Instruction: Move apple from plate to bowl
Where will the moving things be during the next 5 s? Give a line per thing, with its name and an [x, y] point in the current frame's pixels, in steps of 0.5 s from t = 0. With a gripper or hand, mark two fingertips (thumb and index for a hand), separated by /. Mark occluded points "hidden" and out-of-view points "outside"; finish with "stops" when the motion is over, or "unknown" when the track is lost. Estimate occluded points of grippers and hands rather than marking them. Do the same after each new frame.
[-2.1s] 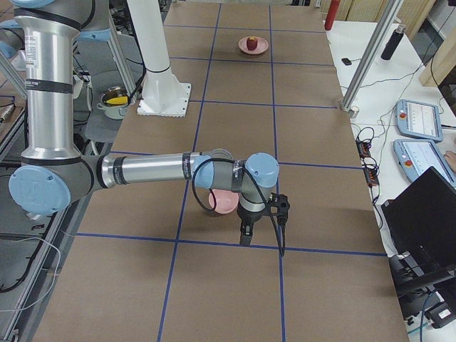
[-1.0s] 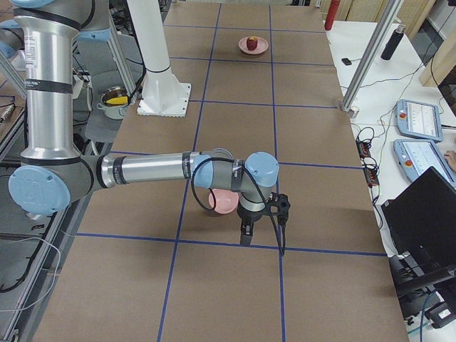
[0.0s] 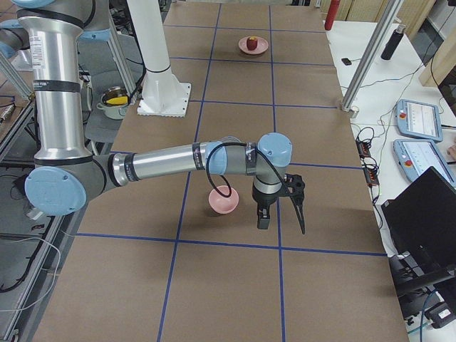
pink bowl: [224, 200] [224, 200] [224, 200] [224, 200] [224, 200] [224, 200] [224, 200] hidden hidden [263, 129] [267, 109]
human hand: [450, 148]/[447, 151] [450, 147]/[448, 151] [451, 147]/[449, 150] [452, 146]/[450, 150] [447, 145]/[444, 146] [440, 144]/[437, 141] [435, 143]/[431, 138] [434, 142]/[430, 138] [433, 142]/[429, 138] [449, 143]/[446, 146] outside
robot's left gripper: outside outside outside outside outside outside outside outside outside [261, 7]/[263, 12] [258, 21]/[260, 28]
robot's right gripper: [260, 202]/[261, 226] [252, 190]/[255, 213] [234, 189]/[238, 211] [225, 195]/[227, 217] [225, 196]/[228, 217] [222, 199]/[225, 219] [224, 209]/[224, 211] [233, 192]/[233, 193] [247, 165]/[247, 166] [260, 141]/[260, 142] [266, 118]/[266, 119]

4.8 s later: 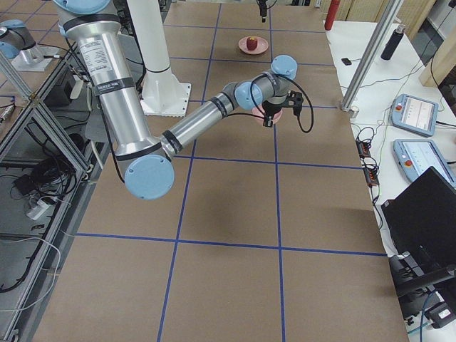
pink bowl: [267, 112] [267, 103] [266, 97] [264, 97] stops
red apple: [252, 43] [252, 43] [252, 43] [252, 43] [252, 43] [252, 43] [251, 43] [251, 36] [256, 33] [261, 31] [262, 32]
robot's left gripper: [260, 16]/[261, 23] [256, 27]/[258, 34] [256, 36]/[258, 43] [256, 39]/[258, 45] [253, 41]/[255, 48] [251, 41]/[252, 48] [248, 42]/[249, 49] [247, 36]/[248, 42] [252, 31]/[253, 36] [257, 31]/[259, 37] [259, 32]/[261, 37]
robot's right gripper: [265, 124]/[265, 125] [265, 111]/[265, 112] [263, 106]/[263, 107] [262, 106]/[262, 106] [259, 107]/[259, 108] [256, 105]/[256, 106] [257, 105]/[257, 106] [258, 103]/[258, 103] [262, 103]/[262, 103] [260, 103]/[260, 104] [258, 104]/[258, 105]

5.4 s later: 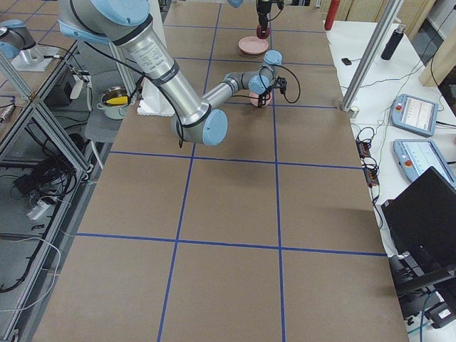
red apple: [263, 32] [263, 43] [263, 55] [262, 72] [260, 89] [260, 94] stops
robot's left gripper: [259, 32]/[261, 37] [260, 38]/[263, 44] [258, 56]/[262, 62] [259, 76]/[263, 82] [255, 89]/[259, 97] [255, 93]/[259, 100] [256, 89]/[261, 98] [265, 60]/[267, 69] [266, 27]/[265, 35] outside/[263, 6] outside
robot's right gripper: [259, 104]/[259, 106] [270, 92]/[270, 105] [283, 99]/[280, 113] [290, 128]/[291, 144] [291, 142]/[293, 159] [292, 144]/[294, 161] [293, 145]/[294, 163] [294, 153]/[295, 170] [283, 179]/[287, 199] [273, 201]/[277, 224] [269, 210]/[271, 234]

